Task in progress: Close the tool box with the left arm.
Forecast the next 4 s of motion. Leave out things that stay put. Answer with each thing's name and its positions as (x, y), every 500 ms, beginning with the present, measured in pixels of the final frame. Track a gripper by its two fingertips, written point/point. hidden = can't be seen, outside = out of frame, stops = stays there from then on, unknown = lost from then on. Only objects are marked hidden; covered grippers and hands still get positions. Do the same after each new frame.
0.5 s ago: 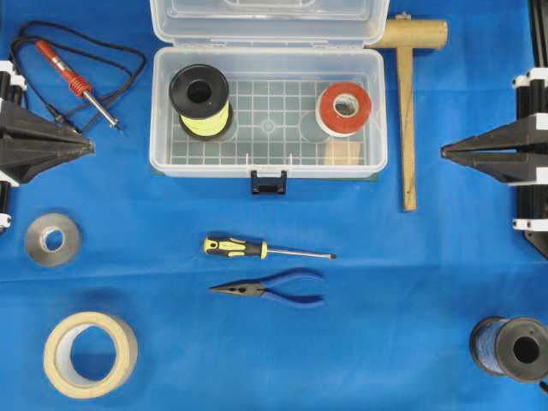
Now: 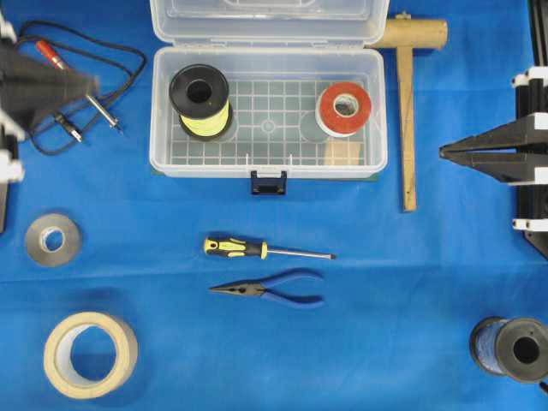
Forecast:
clear plastic toolbox lid: (269, 12) (269, 12) (269, 12) (269, 12) (271, 12) (274, 13) (280, 45) (273, 88) (271, 96)
left gripper: (97, 81)/(97, 87) outside outside outside outside outside (222, 89)/(218, 145) (203, 147)/(200, 201) (157, 145)/(153, 204)
right gripper: (439, 149)/(439, 154) (434, 151)/(434, 156) (428, 152)/(428, 158) (422, 154)/(422, 159) (421, 147)/(421, 152) (420, 140)/(420, 145) stops

